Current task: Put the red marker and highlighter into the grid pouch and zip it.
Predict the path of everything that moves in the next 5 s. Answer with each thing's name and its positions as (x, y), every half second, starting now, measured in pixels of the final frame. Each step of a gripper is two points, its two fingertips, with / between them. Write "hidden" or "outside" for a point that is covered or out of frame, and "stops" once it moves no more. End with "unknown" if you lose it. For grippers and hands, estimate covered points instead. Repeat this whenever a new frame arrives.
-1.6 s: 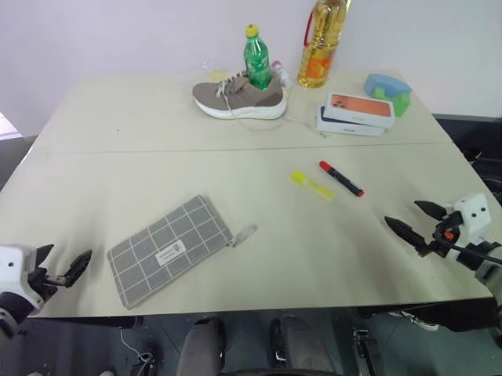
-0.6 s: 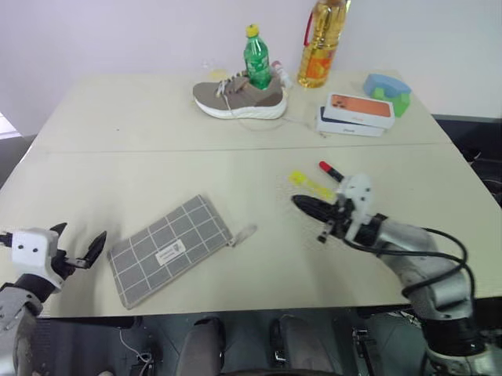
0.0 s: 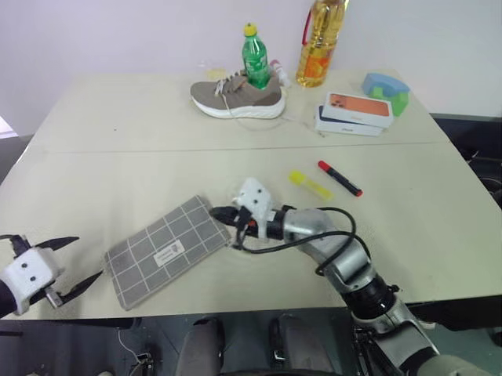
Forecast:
gray grid pouch: (167, 251) (166, 250) (166, 250) (173, 229) (208, 196) (240, 177) (241, 178) (244, 176) (261, 167) (272, 162) (254, 166)
left gripper: (79, 237)/(104, 270) (114, 243)/(122, 277) (149, 249)/(141, 284) (165, 245)/(162, 256) (194, 208)/(195, 215) (223, 190)/(227, 195) (229, 191)/(232, 197) (234, 190)/(236, 195) (251, 184)/(253, 188) (259, 175)/(261, 180) (239, 178)/(242, 184)
right gripper: (209, 213)/(213, 209) (208, 221)/(211, 218) (207, 230)/(209, 226) (223, 215)/(226, 212) (259, 190)/(273, 179) (278, 173)/(304, 155) (273, 171)/(292, 159) (276, 171)/(279, 169) (259, 186)/(263, 182) (246, 200)/(256, 189) (281, 203)/(301, 180)

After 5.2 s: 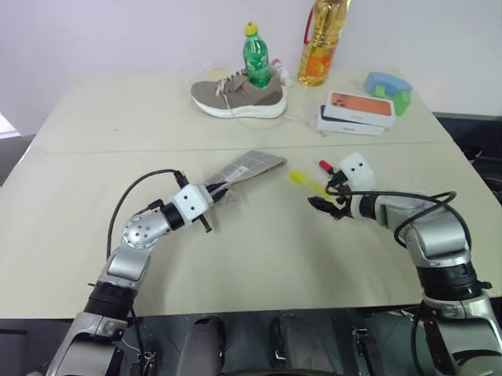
gray grid pouch: (242, 171) (243, 168) (245, 166) (247, 164) (250, 167) (256, 177) (254, 180) (253, 183) (255, 175) (253, 171) (254, 169)
yellow highlighter: (311, 186) (310, 180) (306, 176) (302, 171) (300, 173) (297, 183) (282, 184) (266, 184) (264, 175) (261, 170) (262, 169)
red and black marker: (340, 179) (340, 179) (340, 179) (340, 179) (340, 179) (340, 179) (340, 179) (340, 179) (340, 179) (324, 182) (309, 185)
left gripper: (227, 183)/(229, 188) (228, 180)/(231, 186) (228, 179)/(231, 184) (228, 178)/(231, 183) (233, 182)/(235, 188) (239, 191)/(241, 197) (239, 192)/(240, 199) (238, 194)/(239, 201) (239, 186)/(240, 193) (236, 181)/(238, 187) (236, 180)/(237, 186)
right gripper: (307, 199)/(327, 176) (313, 197)/(325, 188) (311, 193)/(322, 183) (308, 189)/(320, 178) (307, 190)/(317, 179) (308, 197)/(318, 183) (312, 193)/(328, 171) (316, 190)/(337, 160) (336, 190)/(353, 180) (331, 195)/(339, 187) (321, 197)/(328, 188)

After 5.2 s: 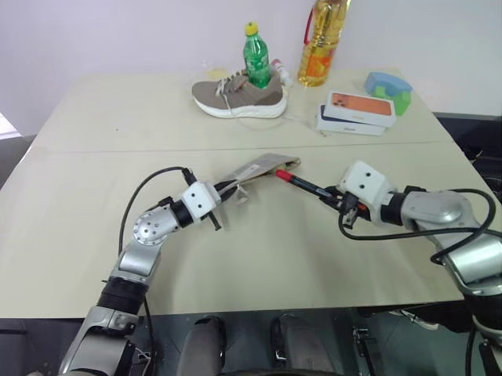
gray grid pouch: (256, 170) (275, 185) (280, 192) (268, 161) (271, 151) (271, 157) (271, 157) (271, 157) (270, 158) (265, 167) (262, 172)
yellow highlighter: (264, 169) (285, 184) hidden (282, 153) (282, 139) (282, 143) (282, 143) (282, 143) (283, 144) hidden hidden
red and black marker: (307, 186) (291, 194) (269, 201) (270, 158) (269, 146) (269, 151) (269, 151) (269, 151) (270, 152) hidden hidden
left gripper: (237, 180)/(238, 186) (256, 197)/(256, 204) (262, 201)/(261, 208) (248, 164)/(253, 171) (246, 156)/(254, 162) (246, 160)/(255, 165) (246, 160)/(255, 165) (246, 160)/(256, 165) (246, 161)/(255, 166) (239, 165)/(248, 168) (236, 167)/(245, 170)
right gripper: (318, 197)/(325, 188) (305, 201)/(308, 191) (292, 217)/(293, 187) (293, 197)/(308, 157) (252, 186)/(276, 161) (265, 168)/(269, 164) (261, 169)/(265, 164) (257, 170)/(261, 165) (265, 167)/(268, 162) (312, 151)/(315, 147) (329, 146)/(333, 143)

